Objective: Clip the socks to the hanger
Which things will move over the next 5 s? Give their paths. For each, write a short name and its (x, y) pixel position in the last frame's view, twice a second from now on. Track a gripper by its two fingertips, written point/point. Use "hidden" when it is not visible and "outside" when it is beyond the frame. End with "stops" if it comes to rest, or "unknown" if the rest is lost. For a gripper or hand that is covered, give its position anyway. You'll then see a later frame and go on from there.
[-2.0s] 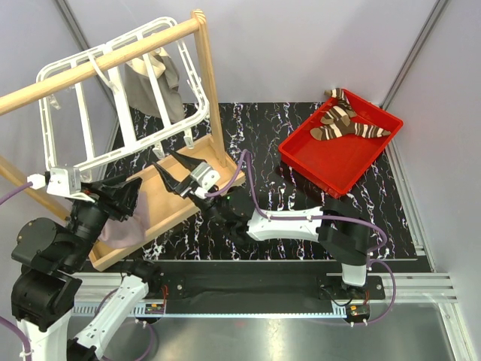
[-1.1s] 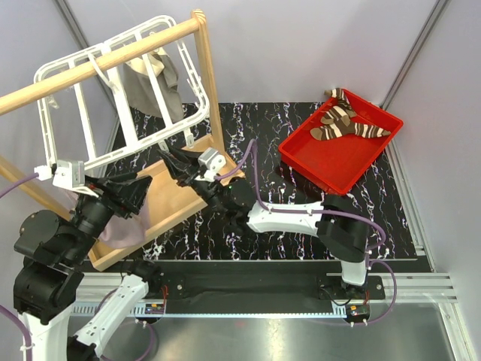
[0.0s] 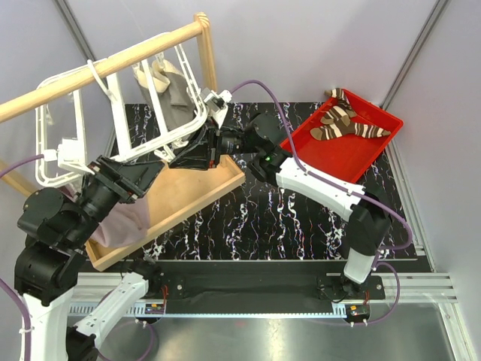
white clip hanger: (116, 108) (116, 103) (111, 100) (104, 99) (105, 95) (104, 98) (107, 98) (107, 98) (108, 98) (108, 95) (108, 93)
robot's left gripper: (154, 163)/(163, 159) (152, 156)/(160, 149) (155, 149)/(163, 142) (157, 149)/(165, 142) (160, 146)/(165, 143) (162, 146)/(166, 143) (159, 146)/(163, 143) (159, 149)/(162, 145) (156, 147)/(159, 144) (153, 149)/(160, 141) (151, 147)/(158, 141)
robot's right gripper: (169, 166)/(168, 163) (168, 164)/(167, 161) (162, 159)/(162, 156) (159, 161)/(160, 158) (160, 160)/(161, 157) (174, 178)/(182, 161) (171, 170)/(178, 155) (163, 163)/(169, 149) (157, 155)/(157, 154) stops

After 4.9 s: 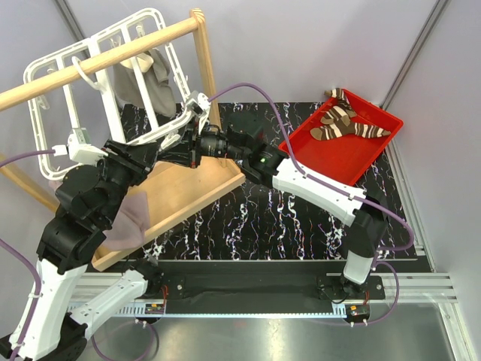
white clip hanger: (108, 93) (108, 94) (103, 99) (110, 102) (113, 105) (112, 106) (112, 108) (114, 104) (114, 104) (112, 104) (110, 102)
robot's left gripper: (152, 147)/(158, 141) (152, 143)/(156, 140) (152, 146)/(156, 143) (154, 149)/(156, 146) (153, 152)/(154, 149) (155, 149)/(156, 147) (158, 149)/(159, 149) (155, 152)/(163, 150) (153, 149)/(158, 147) (155, 148)/(158, 147) (152, 151)/(155, 148)
robot's right gripper: (157, 156)/(158, 155) (157, 156)/(158, 154) (162, 175)/(169, 158) (171, 183)/(175, 164) (162, 164)/(166, 151) (155, 165)/(160, 158) (158, 161)/(158, 161) (159, 162)/(159, 161) (160, 163)/(160, 162) (163, 172)/(167, 161) (222, 137)/(240, 131)

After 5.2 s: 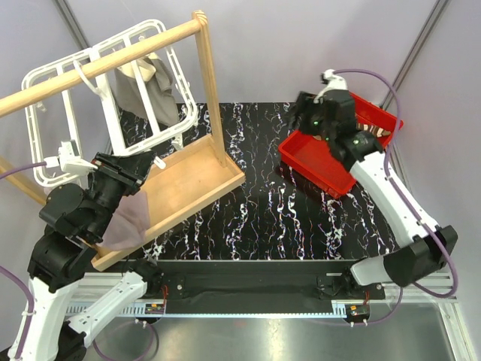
brown striped sock: (348, 130) (348, 130) (345, 130) (341, 131) (327, 141) (318, 147) (318, 148) (317, 149) (317, 149) (310, 153) (252, 203)
robot's right gripper: (284, 116)/(302, 120) (349, 119)/(362, 130) (364, 121)/(372, 134) (361, 131)/(363, 134) (346, 132)/(346, 132) (324, 143)/(337, 148) (326, 127)/(335, 133) (319, 137)/(329, 142) (325, 139)/(325, 139) (319, 129)/(319, 129) (256, 178)/(256, 178)

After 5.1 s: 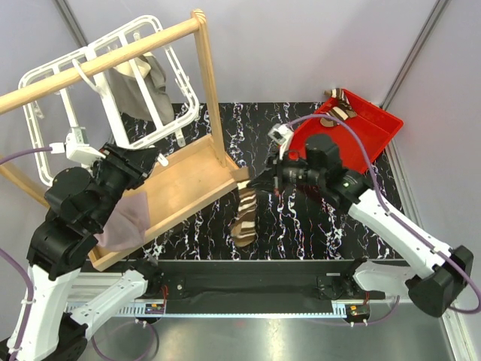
brown striped sock: (244, 210) (210, 196) (193, 191) (191, 192) (189, 190) (187, 188) (182, 176) (178, 166) (174, 169) (171, 175) (172, 182)
robot's left gripper: (155, 150)/(160, 147) (158, 149)/(162, 145) (158, 148)/(162, 145) (159, 148)/(163, 145) (158, 148)/(163, 145) (147, 170)/(154, 166) (133, 174)/(135, 174) (181, 152)/(185, 150) (175, 150)/(179, 148) (176, 142)/(179, 139) (178, 140)/(182, 135)
robot's right gripper: (247, 185)/(247, 185) (197, 176)/(197, 176) (188, 177)/(188, 177) (184, 175)/(184, 175) (179, 170)/(179, 170) (176, 171)/(176, 171) (151, 199)/(161, 187) (206, 166)/(223, 147) (202, 160)/(213, 135) (190, 149)/(200, 126) (182, 145)/(190, 126)

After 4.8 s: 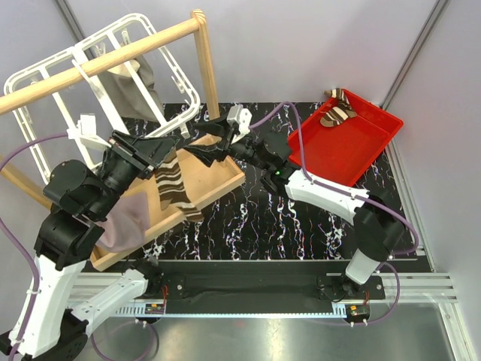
white clip hanger: (103, 99) (103, 100) (105, 100) (107, 100) (113, 101) (112, 101) (110, 101) (103, 101) stops
robot's left gripper: (176, 139)/(179, 135) (183, 140)/(186, 136) (186, 142)/(192, 139) (179, 143)/(187, 139) (174, 138)/(185, 135) (183, 140)/(193, 136) (182, 137)/(192, 132) (173, 137)/(182, 133) (175, 138)/(183, 134) (168, 137)/(176, 134) (164, 138)/(172, 134)
robot's right gripper: (184, 147)/(193, 126) (179, 143)/(183, 129) (179, 145)/(180, 138) (181, 145)/(182, 140) (183, 157)/(182, 153) (193, 154)/(193, 153) (194, 157)/(194, 157) (194, 153)/(197, 145) (188, 162)/(202, 140) (188, 145)/(203, 124) (178, 141)/(190, 125)

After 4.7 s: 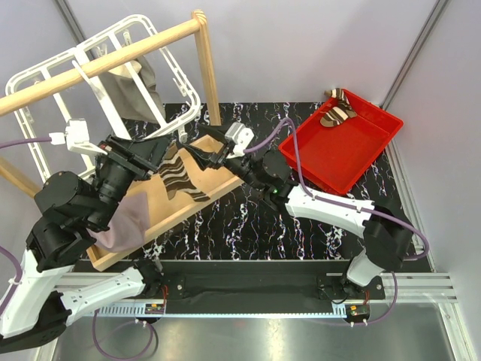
white clip hanger: (104, 100) (104, 100) (104, 100) (104, 100) (104, 101) (113, 102) (112, 105) (113, 103) (111, 103) (109, 105) (107, 106)
brown striped sock: (176, 175) (167, 179) (165, 182) (169, 182) (171, 181) (155, 193) (170, 187) (158, 193) (156, 194) (159, 193) (162, 192)
robot's left gripper: (166, 137)/(173, 134) (163, 138)/(170, 135) (165, 138)/(171, 135) (165, 139)/(172, 136) (173, 137)/(181, 134) (176, 141)/(184, 138) (172, 149)/(181, 146) (178, 148)/(188, 145) (178, 149)/(186, 145) (180, 146)/(187, 142) (183, 142)/(183, 141)
robot's right gripper: (183, 144)/(197, 126) (174, 144)/(187, 128) (174, 138)/(184, 128) (177, 135)/(185, 128) (175, 143)/(178, 139) (175, 154)/(177, 149) (180, 160)/(183, 156) (179, 161)/(182, 156) (179, 161)/(182, 157) (178, 160)/(180, 156) (177, 173)/(186, 157)

